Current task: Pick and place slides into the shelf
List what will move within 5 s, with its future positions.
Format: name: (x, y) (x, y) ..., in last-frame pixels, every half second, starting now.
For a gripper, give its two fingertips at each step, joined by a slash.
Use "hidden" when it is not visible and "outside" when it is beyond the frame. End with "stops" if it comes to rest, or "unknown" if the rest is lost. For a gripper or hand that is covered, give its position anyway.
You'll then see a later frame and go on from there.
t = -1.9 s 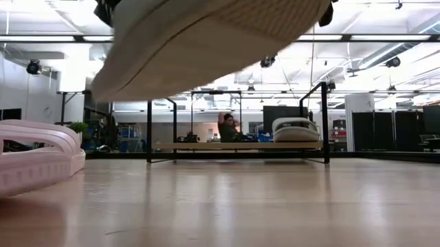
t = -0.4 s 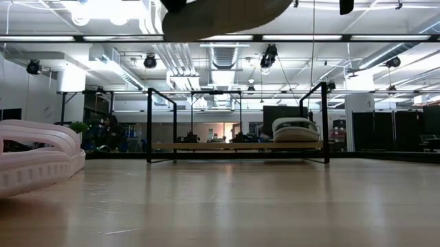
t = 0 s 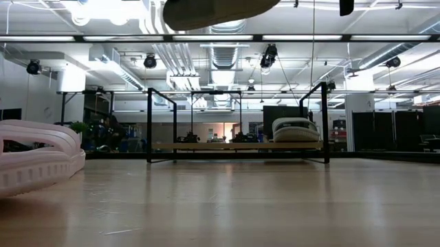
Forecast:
off-white slide sandal: (221, 4) (216, 15) (192, 7) (196, 8) (199, 10) (202, 11) (203, 10) (201, 10) (203, 11) (204, 12) (198, 11)

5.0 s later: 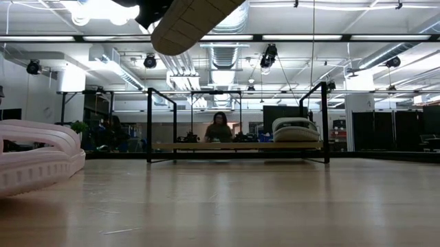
off-white slide sandal: (198, 11) (191, 10) (190, 10) (188, 9) (189, 10) (196, 11) (204, 10) (213, 8) (222, 8) (228, 9) (238, 8)
robot's left gripper: outside outside outside outside outside outside outside (203, 10)/outside outside outside outside

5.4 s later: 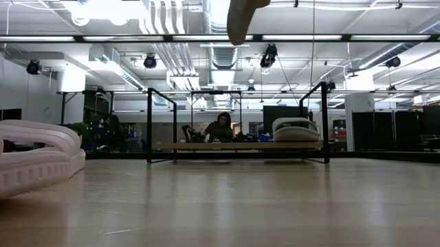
off-white slide sandal: (247, 7) (253, 11) (257, 15) (257, 32) (256, 49) (254, 64) (252, 79) (243, 93) (242, 104) (250, 115) (253, 123)
robot's left gripper: outside outside outside outside outside outside outside outside (154, 0)/outside (153, 4)/outside (153, 4)/outside
robot's right gripper: outside outside outside outside (253, 27)/(253, 26) (253, 44)/(254, 43) (253, 64)/(254, 63) (246, 82)/(247, 81) (244, 99)/(244, 98) (251, 107)/(252, 105) (253, 120)/(253, 119)

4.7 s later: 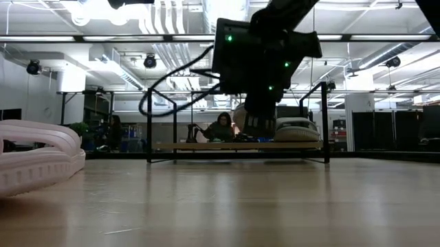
off-white slide sandal: (253, 119) (254, 125) (255, 128) stops
robot's right gripper: (252, 112)/(253, 111) (253, 121)/(253, 120) (254, 125)/(254, 124) (255, 134)/(255, 129) (254, 132)/(255, 123) (252, 130)/(255, 117) (253, 117)/(258, 104) (218, 75)/(226, 78) outside outside outside

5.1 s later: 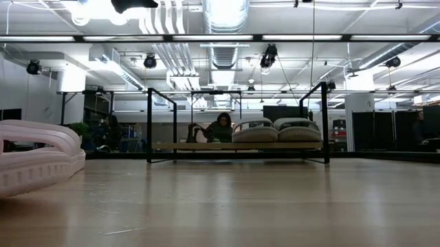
robot's left gripper: (157, 8)/(159, 1) (157, 8)/(159, 1) (161, 28)/(162, 19) (151, 22)/(150, 11) (132, 18)/(131, 3) (105, 18)/outside (68, 55)/(69, 38) (29, 74)/(29, 52) (38, 108)/(29, 76) (25, 139)/(11, 110) (34, 140)/(22, 110)
robot's right gripper: outside outside (321, 5)/(321, 5) outside (321, 0)/(321, 0) (321, 7)/(321, 7) stops

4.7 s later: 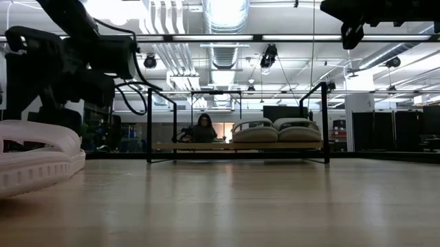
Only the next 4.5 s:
pink slide sandal: (36, 148) (36, 148) (37, 140) (57, 103) (112, 62) (133, 55) (152, 38) (171, 22) (188, 12) (195, 10)
robot's left gripper: (27, 140)/(13, 109) (29, 144)/(19, 119) (4, 119)/(4, 118) (38, 75)/(38, 75) (106, 28)/(106, 28) (129, 33)/(129, 33) (165, 5)/(165, 5) outside outside outside
robot's right gripper: (321, 7)/(321, 7) (320, 8)/(320, 8) (320, 8)/(320, 8) (320, 8)/(320, 8) (320, 4)/(320, 4) outside (318, 2)/(318, 2) outside/(317, 1) outside/(313, 1) outside

